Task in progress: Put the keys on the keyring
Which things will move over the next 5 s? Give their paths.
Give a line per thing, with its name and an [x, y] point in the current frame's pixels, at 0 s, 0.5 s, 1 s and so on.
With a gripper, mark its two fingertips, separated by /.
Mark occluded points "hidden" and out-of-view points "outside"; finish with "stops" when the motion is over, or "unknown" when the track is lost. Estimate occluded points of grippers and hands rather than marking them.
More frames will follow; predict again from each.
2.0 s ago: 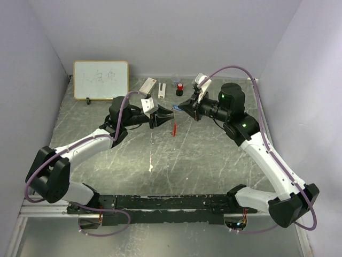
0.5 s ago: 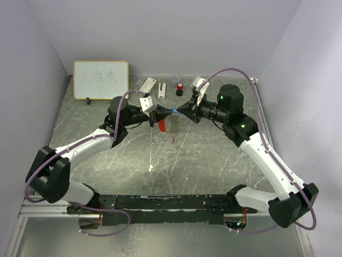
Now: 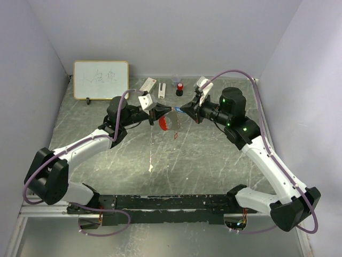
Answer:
small red-tagged key: [176, 135] [171, 131] [165, 128] [167, 131] [170, 134] [182, 135] [181, 139] [164, 133] [172, 139] [166, 137] [175, 146]
robot's left gripper: [171, 108]/[171, 108] [168, 104]/[168, 104] [166, 104]/[166, 104] [165, 103]/[165, 103] [163, 100]/[164, 102] [161, 97]/[164, 102] [170, 105]/[171, 110] [171, 107]/[172, 113] [175, 106]/[176, 112] [177, 108]/[178, 113] [178, 113]/[178, 113]

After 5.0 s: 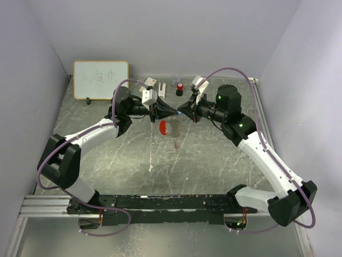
blue-tagged key: [179, 112] [179, 112] [178, 110] [179, 107] [179, 105] [177, 105] [178, 105] [179, 106] [180, 108] [181, 107] [183, 101]
metal keyring plate with red handle: [170, 127] [168, 126] [166, 125] [167, 124] [170, 124] [166, 121] [174, 120] [176, 121] [176, 122] [174, 122] [178, 118]
small red-tagged key: [175, 146] [173, 140] [168, 140] [171, 138] [176, 140] [166, 136] [184, 139] [184, 139] [180, 141] [174, 138] [185, 134]
robot's left gripper: [178, 113]/[178, 113] [178, 114]/[178, 114] [176, 111]/[176, 111] [176, 109]/[176, 109] [176, 107]/[176, 107] [176, 107]/[176, 107] [170, 92]/[174, 109] [165, 101]/[168, 108] [167, 103]/[169, 109] [167, 101]/[173, 119] [172, 102]/[179, 118]
robot's right gripper: [178, 108]/[178, 108] [176, 109]/[181, 103] [180, 109]/[183, 104] [176, 110]/[179, 105] [175, 107]/[177, 103] [175, 104]/[175, 103] [178, 102]/[179, 101] [181, 102]/[181, 101] [182, 104]/[182, 103] [182, 103]/[183, 103] [186, 96]/[186, 95]

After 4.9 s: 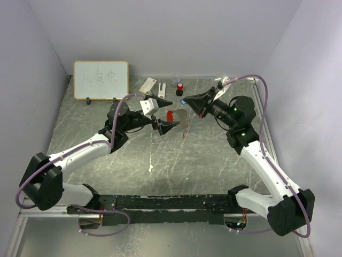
metal keyring plate with red handle: [177, 118] [180, 116] [179, 117] [179, 118] [175, 120] [177, 118] [176, 117] [174, 117] [172, 117] [176, 114] [181, 112]
small red-tagged key: [184, 135] [188, 132] [183, 132] [179, 131] [177, 131] [177, 132] [175, 134] [173, 135] [170, 136] [180, 129] [189, 125]
robot's left gripper: [172, 103]/[179, 121] [173, 103]/[181, 116] [179, 106]/[185, 118] [178, 103]/[185, 113] [178, 103]/[183, 110] [176, 102]/[181, 108] [176, 103]/[179, 107] [177, 106]/[177, 106] [176, 107]/[176, 107] [168, 99]/[179, 113] [166, 98]/[178, 111]

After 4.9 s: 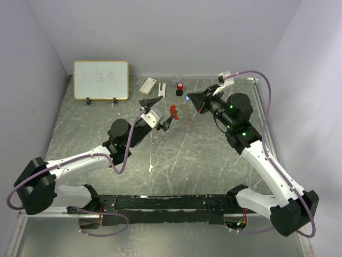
metal keyring plate with red handle: [181, 111] [181, 114] [181, 114] [183, 115] [178, 118] [180, 116] [179, 116] [175, 115] [179, 114] stops
small red-tagged key: [190, 123] [186, 131] [176, 133] [188, 125] [179, 135] [187, 128] [182, 129] [175, 131] [182, 127] stops
robot's left gripper: [163, 96]/[177, 110] [176, 102]/[183, 113] [183, 103]/[188, 113] [182, 103]/[187, 111] [180, 101]/[187, 111] [180, 99]/[186, 109] [179, 98]/[185, 107] [179, 99]/[183, 105] [180, 102]/[181, 103] [180, 104]/[180, 104] [180, 105]/[180, 105]

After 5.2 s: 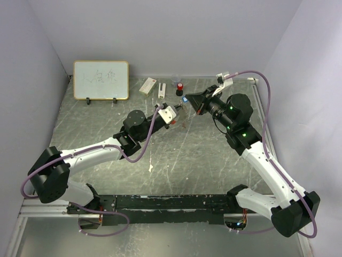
blue-tagged key: [185, 100] [184, 101] [184, 102] [183, 102] [184, 101] [184, 102] [185, 104] [185, 105] [185, 109] [184, 119] [182, 126]
metal keyring plate with red handle: [179, 114] [179, 114] [178, 114] [178, 112] [179, 112] [180, 113] [182, 115] [183, 117] [180, 123] [176, 134] [177, 141]
small red-tagged key: [184, 125] [182, 124] [180, 125] [181, 124] [182, 126] [184, 126] [185, 129] [186, 132] [179, 142] [177, 153] [182, 154]
robot's left gripper: [181, 105]/[181, 105] [181, 106]/[181, 106] [180, 106]/[180, 106] [181, 103]/[181, 103] [183, 101]/[183, 101] [174, 103]/[179, 111] [170, 99]/[177, 107] [166, 96]/[173, 104] [163, 96]/[169, 103] [167, 113]/[171, 120] [168, 123]/[171, 131]
robot's right gripper: [187, 94]/[187, 94] [187, 95]/[187, 95] [185, 97]/[185, 97] [183, 98]/[184, 97] [185, 97]/[185, 96] [187, 97]/[187, 96] [187, 98]/[188, 97] [185, 100]/[186, 100] [185, 106]/[185, 105] [184, 120]/[184, 119] [182, 124]/[183, 124]

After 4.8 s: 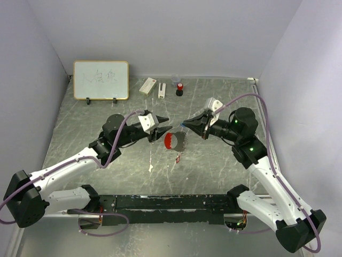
metal keyring plate with red handle: [175, 141] [178, 141] [176, 143] [176, 144] [176, 145] [177, 145] [177, 143] [176, 140] [178, 137] [183, 135] [182, 137]
small red-tagged key: [178, 158] [187, 149] [175, 150] [174, 155] [173, 154] [174, 152] [174, 151] [170, 150] [178, 143] [186, 142] [178, 154]
robot's left gripper: [168, 119]/[172, 126] [169, 124]/[172, 132] [174, 130]/[176, 137] [175, 129]/[177, 135] [176, 128]/[177, 134] [176, 130]/[177, 133] [177, 130]/[177, 130] [172, 125]/[172, 125] [170, 123]/[170, 123] [172, 124]/[174, 128] [175, 125]/[176, 129]
robot's right gripper: [183, 122]/[183, 122] [182, 125]/[182, 124] [181, 125]/[181, 124] [180, 125]/[180, 124] [179, 126]/[179, 125] [178, 128]/[179, 127] [180, 124]/[180, 124] [184, 123]/[184, 122] [188, 120]/[189, 119] [188, 120]/[189, 119] [186, 122]/[187, 121]

